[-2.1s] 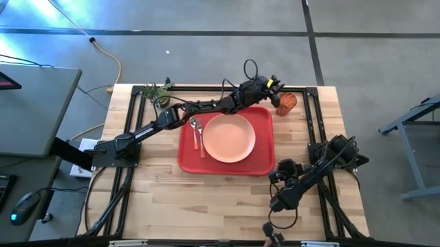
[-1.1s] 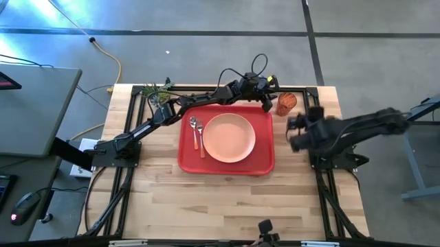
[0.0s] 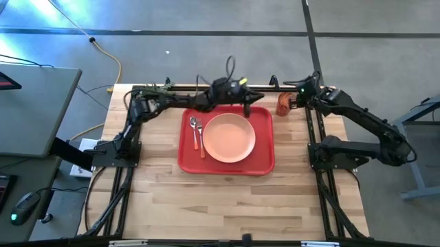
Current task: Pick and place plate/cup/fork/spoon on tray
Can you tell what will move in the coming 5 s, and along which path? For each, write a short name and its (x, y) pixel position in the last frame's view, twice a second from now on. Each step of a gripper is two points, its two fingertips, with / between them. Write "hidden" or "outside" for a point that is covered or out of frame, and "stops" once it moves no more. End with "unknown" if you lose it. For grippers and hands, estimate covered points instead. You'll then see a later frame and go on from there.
red translucent cup: (285, 104) (285, 104) (284, 102) (282, 101) (281, 99) (276, 102) (269, 108) (262, 113) stops
robot's left gripper: (264, 95)/(264, 95) (258, 103)/(259, 105) (259, 107)/(260, 110) (258, 110)/(258, 112) (257, 109)/(258, 112) (243, 91)/(244, 93) (237, 95)/(238, 97) (235, 90)/(236, 92) (216, 89)/(217, 90) (207, 107)/(207, 107) (186, 116)/(186, 116)
robot's right gripper: (300, 99)/(308, 98) (299, 99)/(306, 99) (295, 99)/(301, 99) (290, 105)/(297, 104) (291, 104)/(292, 104) (277, 102)/(277, 102) (267, 113)/(267, 113) (266, 111)/(270, 109) (272, 105)/(277, 102) (258, 143)/(258, 143) (267, 146)/(267, 146)

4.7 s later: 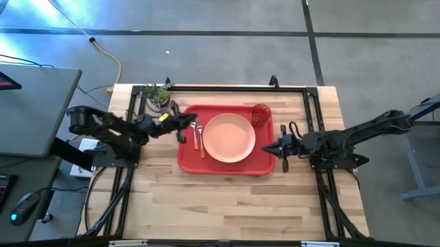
robot's left gripper: (199, 114)/(199, 114) (184, 116)/(184, 116) (187, 125)/(187, 125) (188, 127)/(188, 127) (183, 132)/(183, 132) (174, 131)/(174, 131) (173, 133)/(173, 133) stops
robot's right gripper: (261, 149)/(261, 149) (268, 147)/(268, 147) (272, 148)/(272, 148) (279, 148)/(279, 148) stops

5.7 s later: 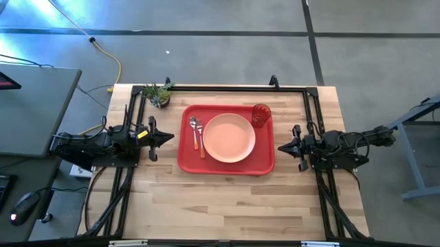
black computer mouse: (25, 209) (25, 209) (25, 209) (25, 209) (25, 209) (25, 209) (25, 209) (24, 206) (24, 201) (23, 196) (21, 198)

